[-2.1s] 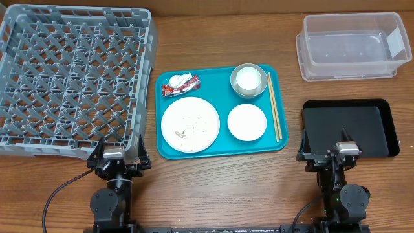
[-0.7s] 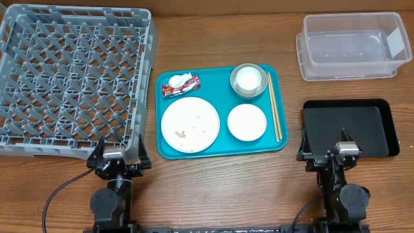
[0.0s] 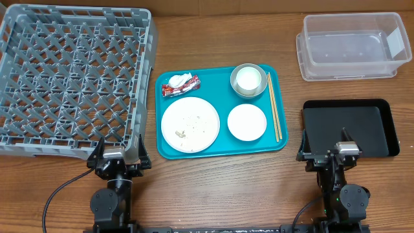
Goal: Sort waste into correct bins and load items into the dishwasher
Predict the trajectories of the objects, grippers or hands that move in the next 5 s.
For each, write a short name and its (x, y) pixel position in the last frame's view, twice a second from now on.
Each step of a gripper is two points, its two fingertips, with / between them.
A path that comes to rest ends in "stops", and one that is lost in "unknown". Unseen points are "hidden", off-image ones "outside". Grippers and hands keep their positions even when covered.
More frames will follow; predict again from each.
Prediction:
robot's left gripper: (104, 139)/(139, 136) (104, 139)/(139, 136) (104, 139)/(139, 136) (104, 139)/(139, 136) (104, 139)/(139, 136) (104, 139)/(139, 136) (104, 139)/(139, 136) (104, 139)/(139, 136) (104, 139)/(139, 136) (104, 139)/(139, 136) (173, 154)/(180, 157)

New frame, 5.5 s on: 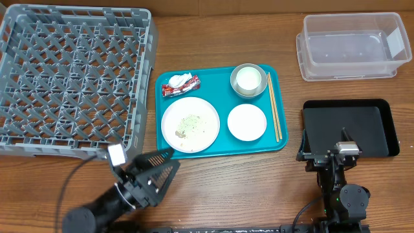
small pinkish-white bowl: (247, 122) (247, 122) (247, 122) (247, 122) (247, 122) (247, 122) (247, 122) (247, 122) (247, 123) (246, 119) (230, 87)
robot's left gripper: (171, 148)/(176, 158) (132, 105)/(164, 92) (157, 86)/(190, 82) (181, 104)/(213, 102) (224, 112)/(246, 114) (250, 122)/(277, 135) (253, 132)/(268, 140) (256, 135)/(267, 141) (260, 136)/(265, 138) (265, 134)/(265, 134) (233, 71)/(233, 71)

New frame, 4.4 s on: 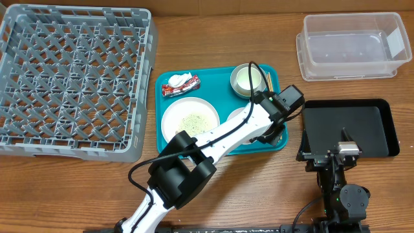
small pinkish-white bowl: (246, 126) (246, 92) (166, 68) (101, 52) (91, 68) (83, 79) (81, 85) (83, 88) (82, 89) (81, 91) (80, 93)
robot's left gripper: (262, 135)/(262, 135) (258, 90)/(258, 90) (150, 36)/(150, 36) (100, 42)/(100, 42) (86, 53)/(86, 53) (67, 73)/(67, 73) (50, 99)/(48, 72) (71, 66)/(71, 66) (82, 71)/(82, 71) (73, 91)/(73, 91) (28, 99)/(37, 92)

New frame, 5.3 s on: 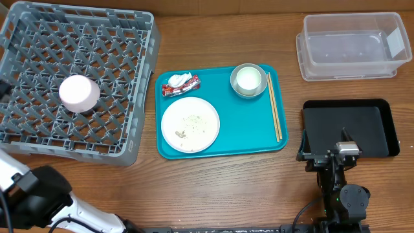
robot's left gripper: outside/(11, 95) (12, 164)/(26, 130) (32, 161)/(39, 139) (48, 149)/(48, 148) (57, 150)/(57, 149) (64, 150)/(64, 149) (62, 149)/(62, 148) (65, 169)/(74, 140) (42, 159)/(55, 127) (54, 165)/(66, 137) (55, 155)/(60, 143)

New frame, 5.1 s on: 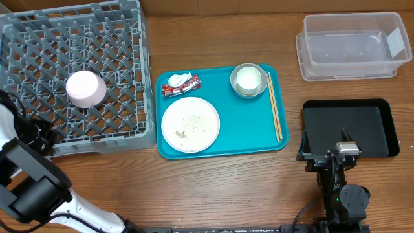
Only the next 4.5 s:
small pinkish-white bowl: (86, 89) (90, 90) (88, 94) (83, 101) stops
grey dishwasher rack: (76, 78) (79, 80) (78, 83) (75, 89) stops
robot's left gripper: (54, 153)/(56, 148) (48, 147)/(49, 145) (48, 149)/(49, 147) (37, 161)/(37, 160) (38, 162)/(39, 160) (44, 164)/(44, 162) (37, 182)/(41, 152) (11, 174)/(19, 140) (45, 107)/(55, 74) (152, 80)/(180, 77)

